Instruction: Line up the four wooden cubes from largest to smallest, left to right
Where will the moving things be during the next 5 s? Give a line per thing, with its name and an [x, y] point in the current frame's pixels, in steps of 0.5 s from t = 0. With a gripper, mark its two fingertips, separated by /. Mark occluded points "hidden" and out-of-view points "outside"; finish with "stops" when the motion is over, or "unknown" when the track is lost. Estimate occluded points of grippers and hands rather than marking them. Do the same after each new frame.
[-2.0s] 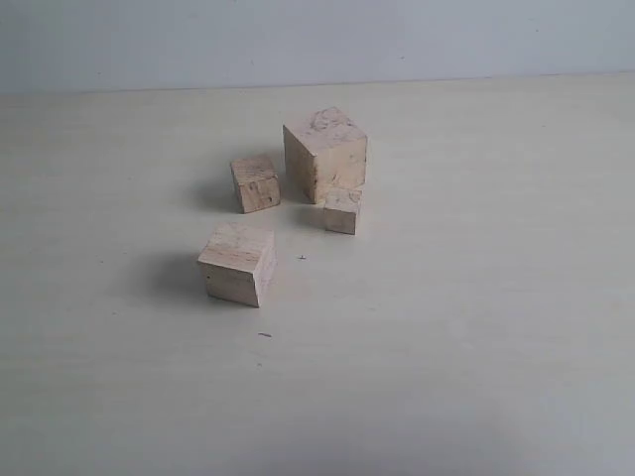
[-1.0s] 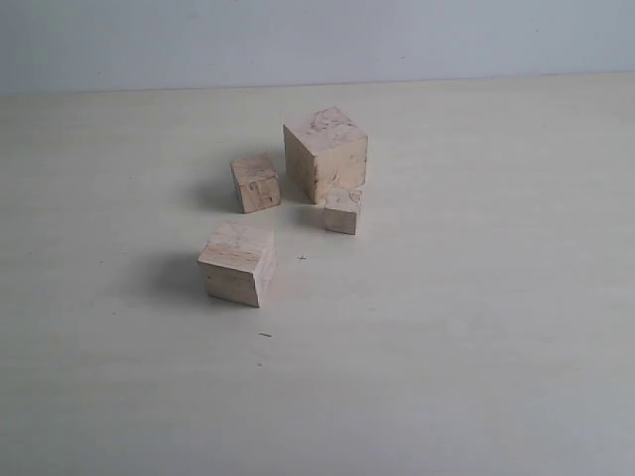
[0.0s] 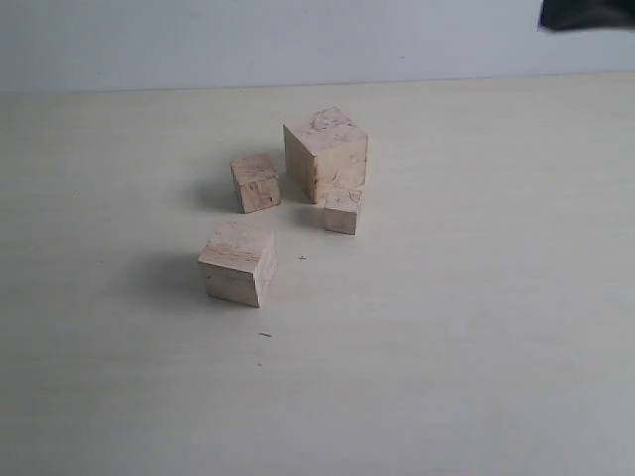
largest wooden cube: [325, 156] [325, 156] [325, 156] [325, 156] [325, 156] [327, 155] [329, 153] [123, 164] [134, 249] [169, 249] [178, 250]
second-largest wooden cube: [237, 263] [237, 263] [237, 263] [237, 263] [237, 263] [237, 263] [237, 263] [237, 263] [237, 263] [253, 259] [256, 259]
robot's right gripper: [541, 20]/[541, 20] [450, 59]/[451, 59] [286, 90]/[340, 78] [292, 118]/[359, 88] [291, 131]/[355, 104] [291, 157]/[352, 132] [302, 150]/[354, 127] [111, 181]/[148, 123] [133, 273]/[144, 208] [174, 271]/[185, 212] [176, 271]/[187, 212]

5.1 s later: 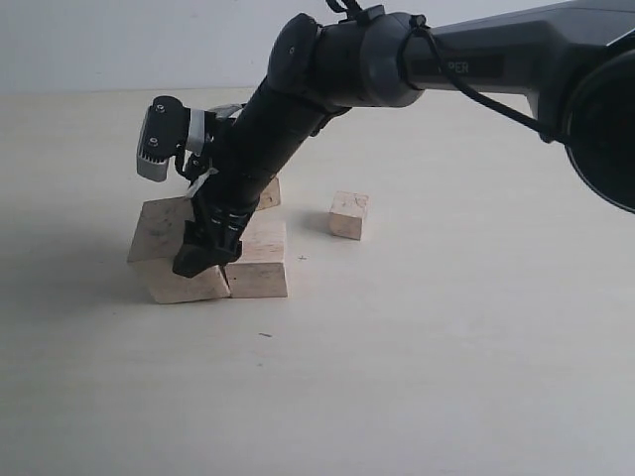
robot's right gripper: [179, 272]/[189, 212] [173, 259]/[190, 194] [275, 225]/[297, 164] [294, 274]/[315, 213] [281, 299]/[307, 242] [272, 290]/[291, 248] [262, 284]/[283, 244] [258, 292]/[287, 238] [230, 166]/[291, 118] [195, 104]/[264, 79] [211, 150]/[273, 125]

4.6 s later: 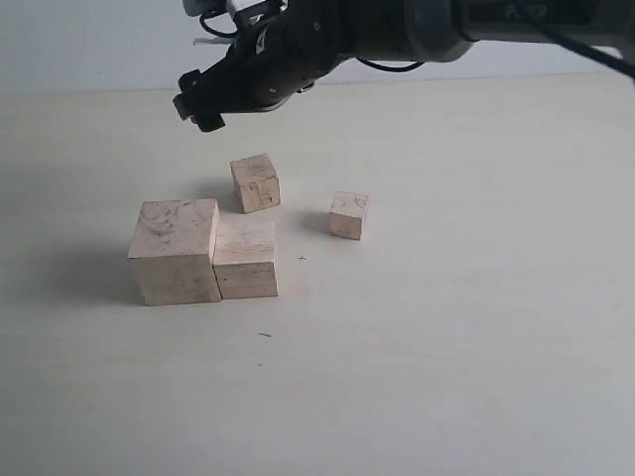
second-smallest wooden cube: [255, 183] [255, 183] [255, 183] [257, 183] [269, 166] [299, 153] [329, 192] [325, 258] [321, 247] stops
robot's right gripper: [194, 114]/[261, 89] [216, 155]/[277, 129] [224, 166]/[287, 143] [230, 184]/[289, 164] [251, 189]/[289, 173] [278, 119]/[318, 96] [324, 207]/[356, 173] [325, 280]/[340, 238] [318, 269]/[335, 228] [312, 283]/[338, 233] [301, 248]/[335, 194]

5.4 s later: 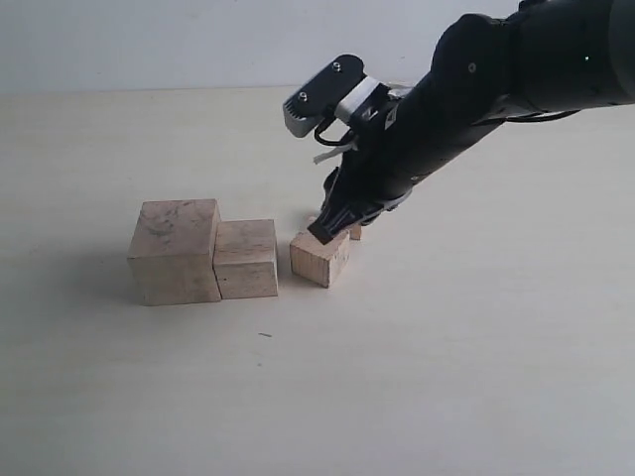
second-smallest wooden cube: [319, 252] [319, 252] [317, 250] [314, 248] [315, 247] [304, 249] [302, 245] [302, 245] [302, 245] [301, 247] [301, 251]
robot's right gripper: [329, 218]/[348, 198] [365, 245]/[381, 234] [351, 250]/[367, 239] [342, 237]/[357, 226] [341, 237]/[357, 226] [335, 248]/[350, 237] [324, 225]/[339, 213] [325, 191]/[340, 180] [320, 192]/[336, 181] [311, 199]/[326, 189] [311, 218]/[327, 207]

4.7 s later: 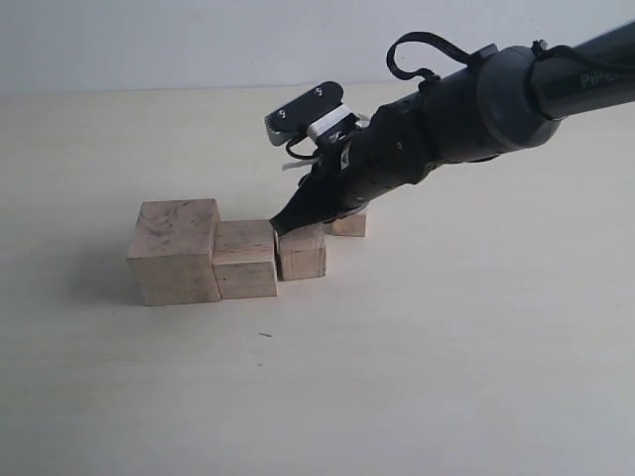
second-smallest wooden cube: [301, 249] [302, 253] [303, 255] [303, 255] [300, 254] [294, 256] stops
robot's right gripper: [306, 208]/[322, 198] [311, 218]/[326, 207] [331, 199]/[348, 190] [341, 251]/[359, 242] [329, 248]/[346, 239] [317, 250]/[333, 241] [321, 214]/[338, 205] [326, 193]/[376, 181] [318, 196]/[368, 193] [326, 192]/[377, 188] [322, 187]/[374, 188]

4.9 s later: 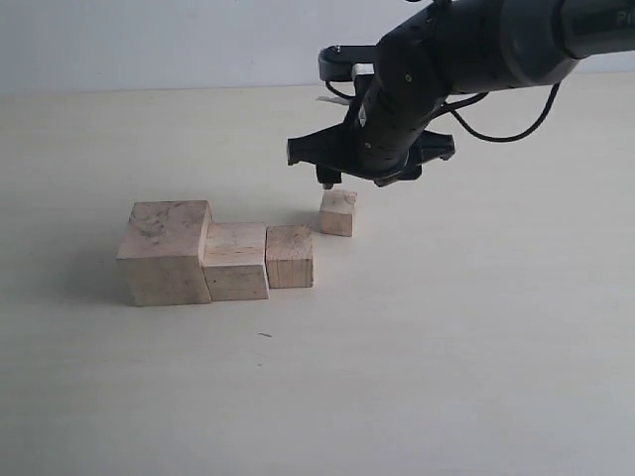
smallest wooden cube: [338, 213] [338, 213] [339, 213] [365, 211] [377, 220] [373, 229] [357, 246] [340, 254] stops
robot's right gripper: [325, 181]/[378, 180] [317, 194]/[368, 197] [313, 200]/[363, 203] [342, 218]/[381, 208] [348, 215]/[374, 186] [375, 229]/[377, 195] [354, 261]/[351, 228] [335, 264]/[333, 231] [336, 266]/[335, 232] [333, 253]/[340, 207] [383, 240]/[400, 200]

